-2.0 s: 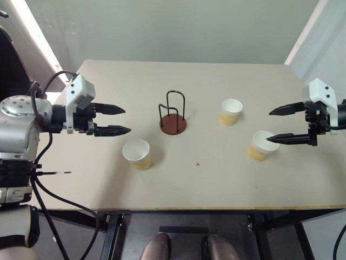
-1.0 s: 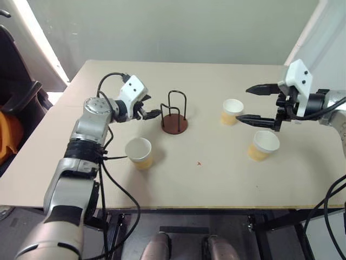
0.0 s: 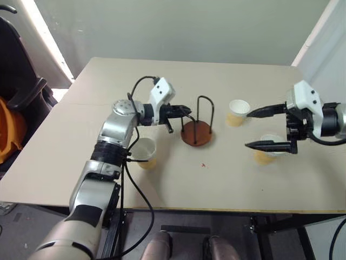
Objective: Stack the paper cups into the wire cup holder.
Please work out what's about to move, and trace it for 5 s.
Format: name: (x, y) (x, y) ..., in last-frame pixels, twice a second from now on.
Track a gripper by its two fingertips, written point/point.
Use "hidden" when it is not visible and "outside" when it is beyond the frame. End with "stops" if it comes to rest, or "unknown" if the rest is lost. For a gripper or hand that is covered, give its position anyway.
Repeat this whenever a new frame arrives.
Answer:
wire cup holder with wooden base: (197, 124) (202, 169) (207, 158) (207, 158) (207, 158) (204, 158) stops
yellow paper cup: (269, 148) (269, 148) (269, 148) (269, 148) (268, 147) (267, 147) (267, 147) (263, 141) (222, 109) (217, 127) (205, 154)
left gripper: (191, 110)/(191, 112) (202, 149)/(203, 152) (207, 141)/(207, 144) (203, 131)/(202, 155) (173, 114)/(173, 140) (178, 102)/(180, 133) (191, 119)/(189, 150) (178, 115)/(177, 145) (172, 115)/(171, 145) (169, 117)/(169, 147) (168, 117)/(168, 147)
right gripper: (246, 116)/(244, 145) (250, 129)/(251, 158) (254, 132)/(254, 160) (261, 132)/(260, 159) (268, 139)/(266, 163) (267, 140)/(264, 162) (264, 143)/(262, 160) (264, 142)/(260, 147) (229, 114)/(225, 121) (224, 131)/(221, 139) (211, 131)/(223, 155)

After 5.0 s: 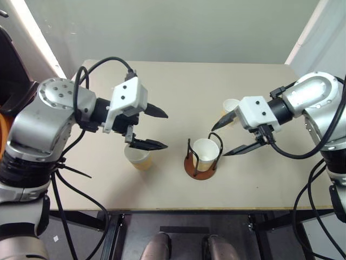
yellow paper cup: (232, 112) (230, 111) (231, 111) (231, 111) (217, 114) (203, 117) (205, 121) (206, 130) (202, 143) (200, 150) (202, 150)
left gripper: (168, 117)/(168, 147) (167, 102)/(171, 130) (167, 105)/(172, 133) (163, 106)/(167, 134) (165, 111)/(167, 142) (168, 117)/(166, 149) (156, 122)/(154, 155) (152, 124)/(151, 156) (150, 124)/(150, 155) (140, 113)/(142, 141) (139, 121)/(138, 143)
right gripper: (211, 131)/(223, 155) (226, 102)/(224, 125) (224, 106)/(221, 125) (225, 110)/(222, 126) (217, 115)/(213, 129) (208, 121)/(204, 131) (211, 125)/(207, 134) (212, 133)/(213, 142) (208, 141)/(216, 153) (199, 103)/(204, 132) (189, 102)/(184, 131)

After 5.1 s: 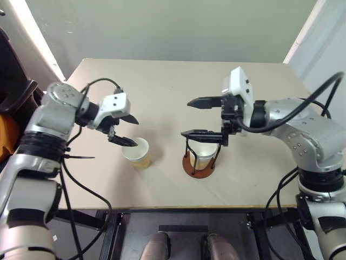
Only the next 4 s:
wire cup holder with wooden base: (199, 157) (199, 157) (202, 157) (206, 158) (208, 158) (210, 159) (210, 159) (209, 159) (207, 158)
yellow paper cup: (202, 154) (202, 154) (205, 154) (209, 155) (211, 155) (213, 156) (214, 156) (213, 156) (210, 155)
yellow paper cup: (203, 151) (203, 151) (205, 151) (209, 151) (211, 152) (214, 153) (214, 153) (213, 152) (211, 152)
yellow paper cup: (136, 153) (134, 151) (150, 129) (180, 107) (193, 122) (206, 138) (212, 143) (213, 146) (211, 148)
left gripper: (139, 123)/(138, 145) (140, 133)/(139, 145) (153, 111)/(154, 116) (183, 85)/(184, 91) (198, 103)/(199, 108) (214, 120)/(214, 125) (196, 123)/(194, 134) (158, 124)/(157, 139) (128, 126)/(129, 142)
right gripper: (187, 105)/(181, 133) (193, 107)/(185, 138) (219, 108)/(212, 139) (255, 111)/(248, 143) (255, 113)/(248, 146) (256, 116)/(247, 150) (259, 115)/(251, 146) (264, 113)/(258, 141) (266, 110)/(262, 135)

